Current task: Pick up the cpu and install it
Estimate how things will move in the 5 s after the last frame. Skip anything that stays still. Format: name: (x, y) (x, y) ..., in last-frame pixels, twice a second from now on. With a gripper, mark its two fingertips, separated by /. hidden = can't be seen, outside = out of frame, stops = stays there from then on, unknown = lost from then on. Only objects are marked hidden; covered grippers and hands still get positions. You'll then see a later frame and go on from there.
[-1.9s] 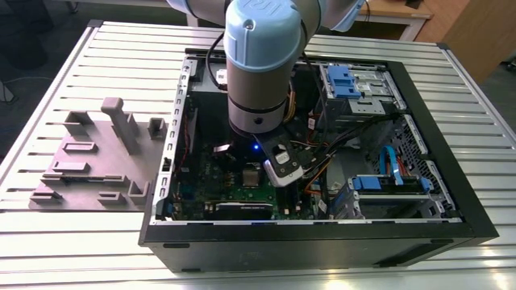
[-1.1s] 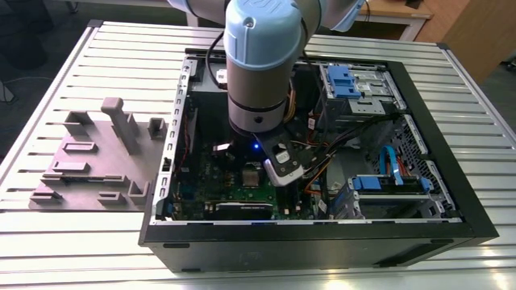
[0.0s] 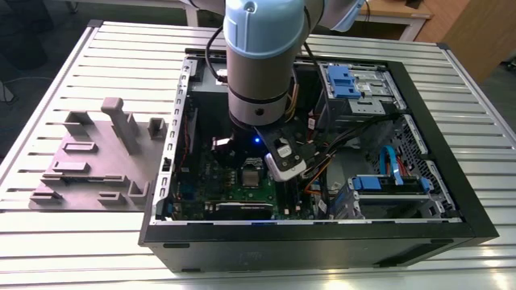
gripper: (267, 178)/(244, 179) (267, 178)/(244, 179) (265, 178)/(246, 179) (259, 179)/(252, 179) (256, 179)/(256, 179) (256, 179)/(256, 179) (256, 177)/(256, 177) (256, 176)/(256, 176) stops

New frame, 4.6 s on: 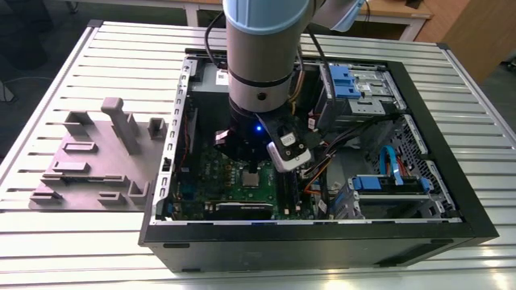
gripper: (256, 172)/(256, 172) (256, 172)/(256, 172) (257, 171)/(256, 171) (257, 169)/(257, 169) (260, 168)/(260, 168) (262, 169)/(262, 169) stops

